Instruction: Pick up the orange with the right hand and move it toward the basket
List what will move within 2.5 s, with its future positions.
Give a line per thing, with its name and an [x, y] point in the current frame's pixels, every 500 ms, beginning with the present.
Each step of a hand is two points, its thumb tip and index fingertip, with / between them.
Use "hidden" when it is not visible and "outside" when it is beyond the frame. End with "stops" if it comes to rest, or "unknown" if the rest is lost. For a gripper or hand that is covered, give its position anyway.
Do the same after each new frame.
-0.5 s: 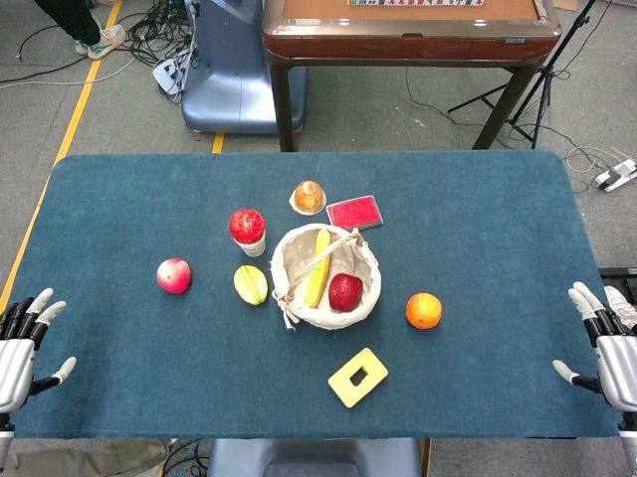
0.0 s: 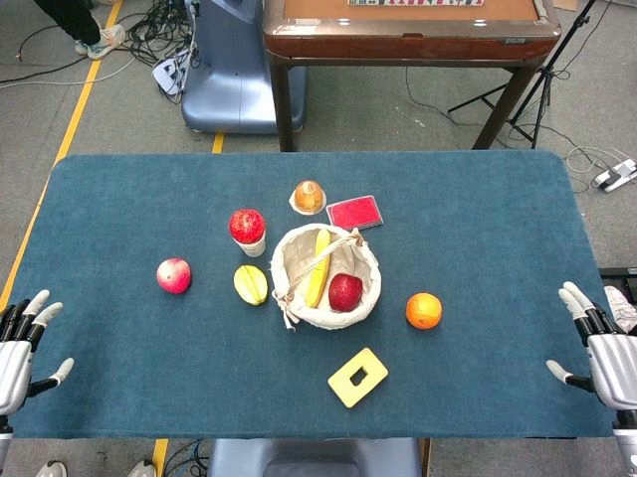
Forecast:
orange: [424, 311] [424, 311] [424, 311] [421, 311] [405, 301] [382, 297]
right robot hand: [549, 363]/[561, 291] [496, 360]/[486, 291] [444, 340]/[421, 280] [423, 330]/[408, 293] [408, 322]/[393, 282] [385, 319]/[369, 277]

